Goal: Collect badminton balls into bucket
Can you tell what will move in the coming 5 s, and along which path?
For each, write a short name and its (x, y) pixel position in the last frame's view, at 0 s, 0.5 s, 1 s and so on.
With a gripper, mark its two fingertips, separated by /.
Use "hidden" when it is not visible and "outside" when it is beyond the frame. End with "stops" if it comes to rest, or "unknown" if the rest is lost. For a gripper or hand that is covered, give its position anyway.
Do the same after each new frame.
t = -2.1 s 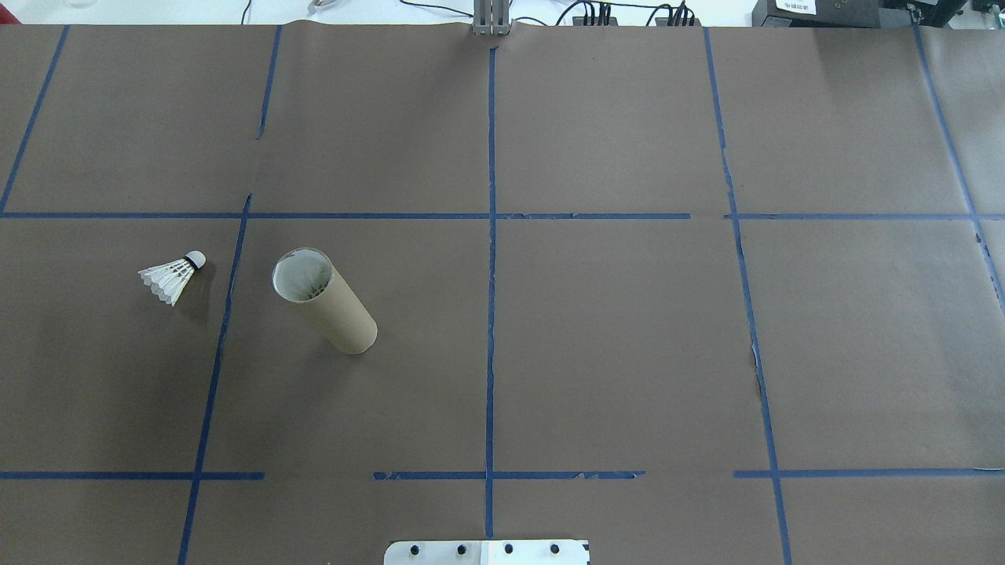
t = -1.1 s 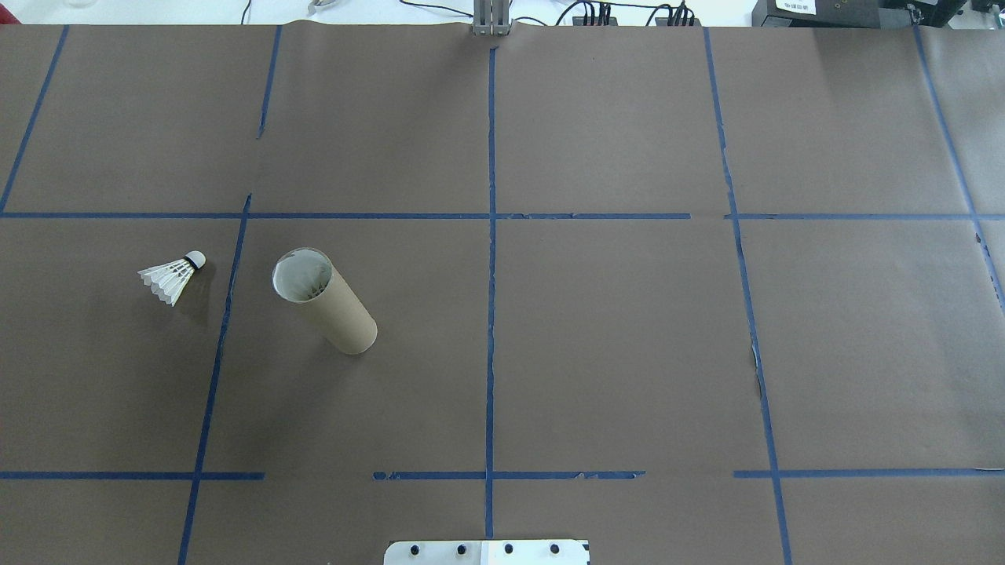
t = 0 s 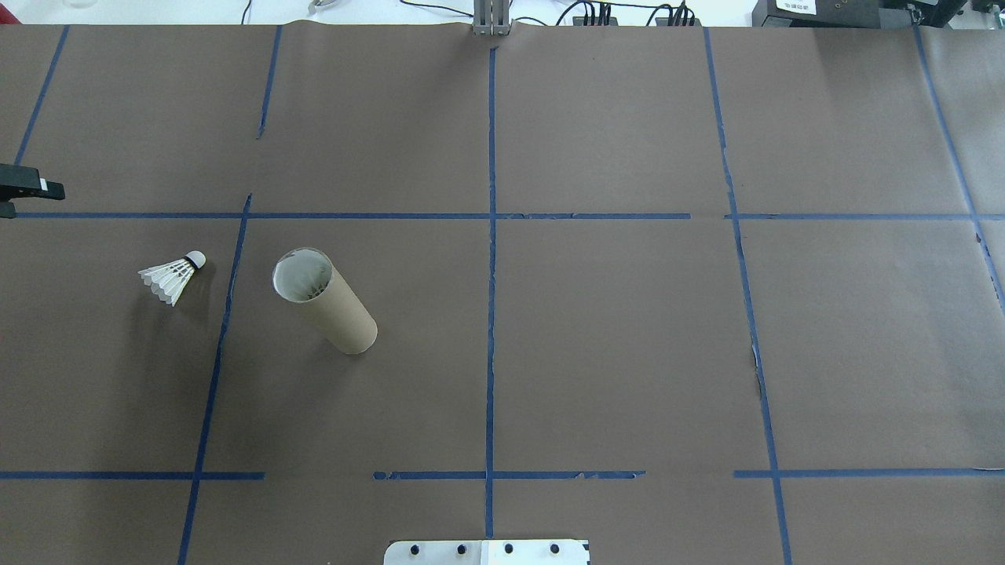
white feather shuttlecock: (171, 278) (171, 278) (171, 278) (171, 278) (173, 278) (176, 279) (177, 287) (132, 256) (123, 212) (167, 153) (212, 160)
black two-finger gripper: (63, 191)/(13, 212) (93, 222)/(68, 265) (129, 237)/(111, 287) (162, 247)/(147, 294) (174, 257)/(162, 287) (171, 266)/(164, 286) (173, 281)/(170, 287) (128, 248)/(126, 254) (123, 201)/(119, 206) (176, 136)/(170, 141) (231, 146)/(221, 149)

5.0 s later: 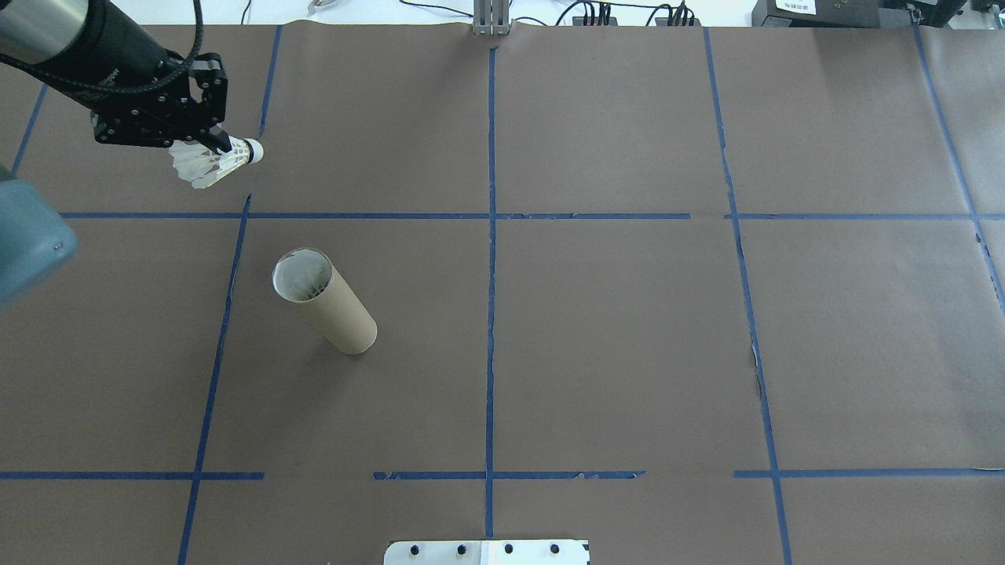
white feather shuttlecock: (212, 160) (240, 210) (262, 262) (281, 268) (300, 274) stops
black two-finger gripper: (231, 146)/(221, 149) (269, 200)/(260, 203) (294, 261)/(284, 262) (301, 262)/(280, 264) (322, 241)/(261, 248) (318, 166)/(221, 182) (93, 97)/(53, 115) outside outside outside outside

